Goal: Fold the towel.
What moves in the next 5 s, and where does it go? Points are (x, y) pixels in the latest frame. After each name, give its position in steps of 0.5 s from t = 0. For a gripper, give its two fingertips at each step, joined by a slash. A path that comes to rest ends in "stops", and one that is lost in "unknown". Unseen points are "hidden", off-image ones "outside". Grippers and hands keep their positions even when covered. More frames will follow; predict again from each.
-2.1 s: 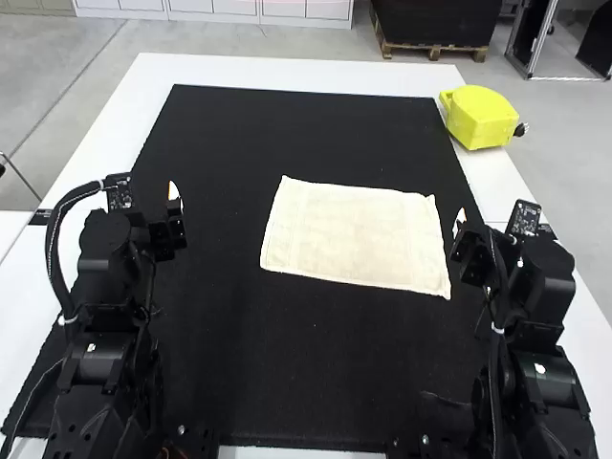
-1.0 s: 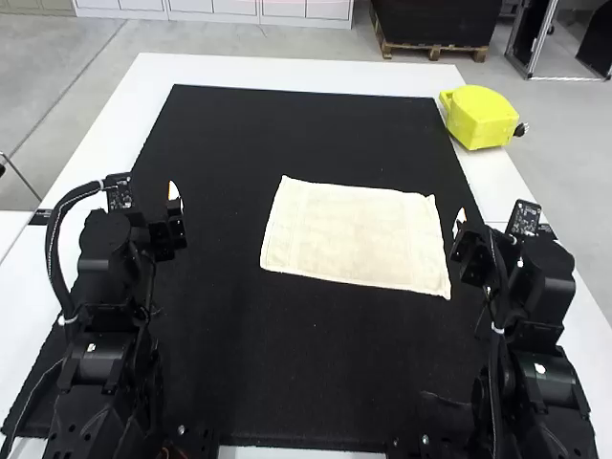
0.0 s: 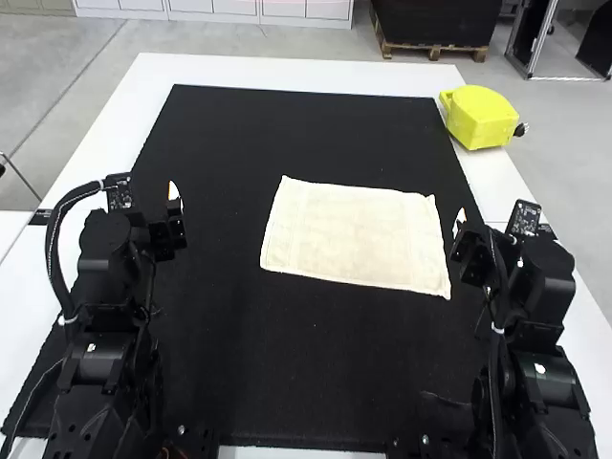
robot's left gripper: (121, 199)/(173, 187) (121, 199)/(173, 187) (121, 199)/(173, 187) (121, 199)/(173, 187) (120, 193)/(172, 183) (90, 118)/(155, 118) (179, 98)/(223, 106) (252, 169)/(286, 179) (264, 178)/(295, 188) (268, 182)/(298, 192) (267, 192)/(296, 201)
robot's right gripper: (465, 211)/(513, 220) (465, 211)/(513, 220) (465, 211)/(513, 220) (465, 211)/(513, 220) (467, 205)/(516, 211) (489, 150)/(553, 134) (456, 146)/(500, 143) (453, 173)/(495, 172) (435, 194)/(472, 193) (428, 197)/(463, 196) (423, 206)/(455, 205)

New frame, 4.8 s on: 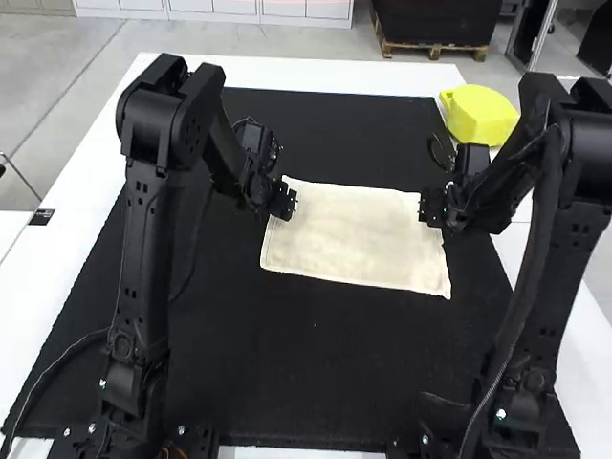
cream towel: (355, 235) (355, 235) (355, 235) (356, 235) (357, 231) (357, 232) (357, 234) (357, 236) (357, 245) (356, 252) (355, 256)
robot's left gripper: (267, 192)/(296, 201) (268, 188)/(297, 197) (273, 192)/(292, 198) (285, 195)/(285, 195) (285, 189)/(285, 189) (282, 179)/(282, 179) (276, 176)/(276, 176) (270, 193)/(270, 193) (266, 214)/(266, 214) (266, 221)/(266, 221) (237, 220)/(272, 232)
robot's right gripper: (425, 202)/(458, 202) (420, 208)/(452, 207) (423, 208)/(442, 207) (428, 207)/(428, 207) (436, 193)/(436, 193) (439, 201)/(439, 201) (443, 197)/(443, 197) (446, 216)/(446, 216) (446, 230)/(446, 230) (446, 240)/(446, 240) (446, 244)/(477, 244)

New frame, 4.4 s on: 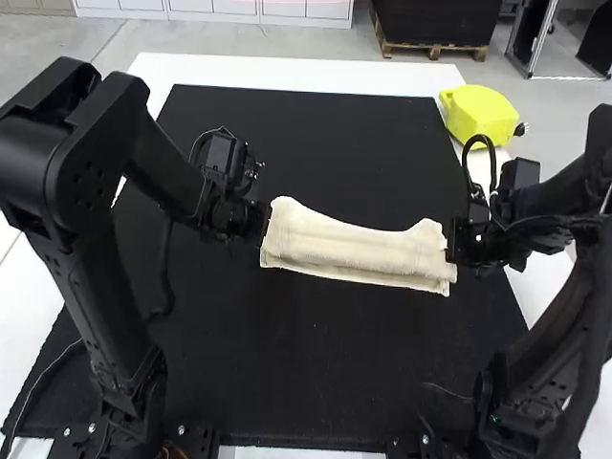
cream towel: (357, 251) (356, 255) (355, 259) (354, 263) (354, 263) (353, 263) (354, 264) (353, 260) (348, 254) (337, 251) (324, 251)
robot's left gripper: (266, 222)/(266, 222) (245, 223)/(270, 231) (224, 207)/(260, 216) (222, 194)/(259, 202) (220, 185)/(257, 193) (219, 182)/(257, 189) (209, 178)/(248, 185) (203, 173)/(241, 178) (203, 171)/(242, 175) (191, 178)/(231, 181) (181, 186)/(221, 189)
robot's right gripper: (446, 241)/(446, 241) (450, 242)/(469, 242) (450, 241)/(484, 244) (441, 255)/(473, 260) (426, 261)/(457, 262) (426, 266)/(454, 267) (436, 275)/(436, 275) (451, 264)/(451, 264) (411, 219)/(411, 219) (359, 209)/(359, 209) (327, 217)/(327, 217)

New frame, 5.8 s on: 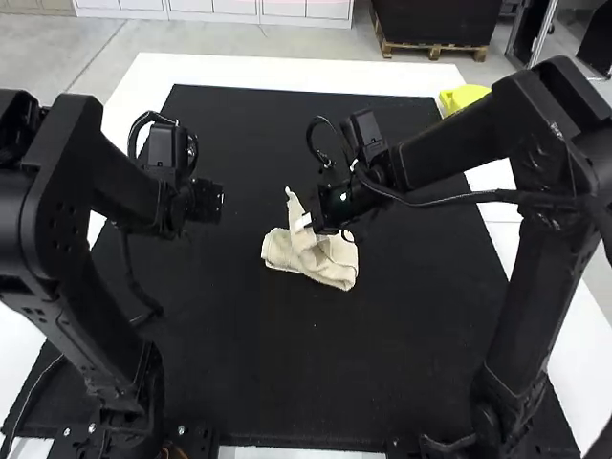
cream towel: (311, 251) (306, 260) (304, 264) (304, 264) (304, 264) (304, 263) (305, 262) (305, 261) stops
robot's left gripper: (178, 189)/(218, 191) (175, 201)/(215, 203) (173, 193)/(213, 196) (173, 191)/(213, 194) (172, 190)/(213, 193) (167, 188)/(208, 190) (162, 193)/(203, 194) (162, 194)/(204, 195) (162, 194)/(204, 195) (162, 197)/(204, 198) (157, 135)/(201, 137)
robot's right gripper: (297, 222)/(297, 222) (272, 232)/(282, 230) (273, 211)/(273, 211) (286, 250)/(286, 250) (287, 259)/(287, 259) (286, 276)/(286, 276) (281, 271)/(281, 271) (279, 269)/(279, 269) (282, 257)/(282, 257) (283, 249)/(283, 249) (266, 142)/(288, 142)

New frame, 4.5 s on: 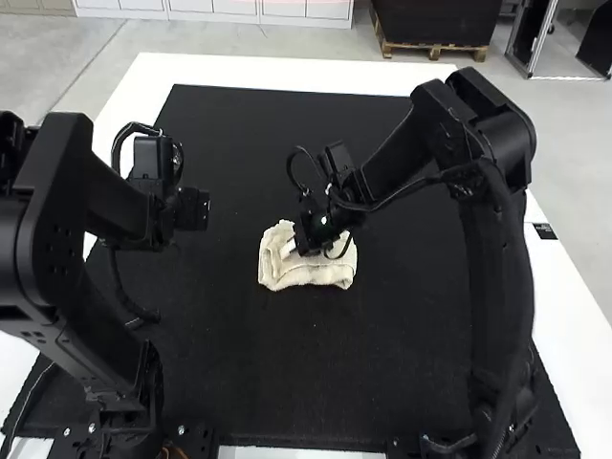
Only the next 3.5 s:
robot's left gripper: (162, 197)/(204, 198) (157, 135)/(201, 137) (124, 17)/(182, 21) outside outside/(70, 3) (68, 71)/(141, 69) (89, 149)/(150, 138) (111, 194)/(166, 185)
robot's right gripper: (283, 249)/(283, 249) (266, 142)/(288, 142) outside outside outside (524, 92)/(602, 87) (505, 178)/(565, 190) (476, 210)/(527, 220)

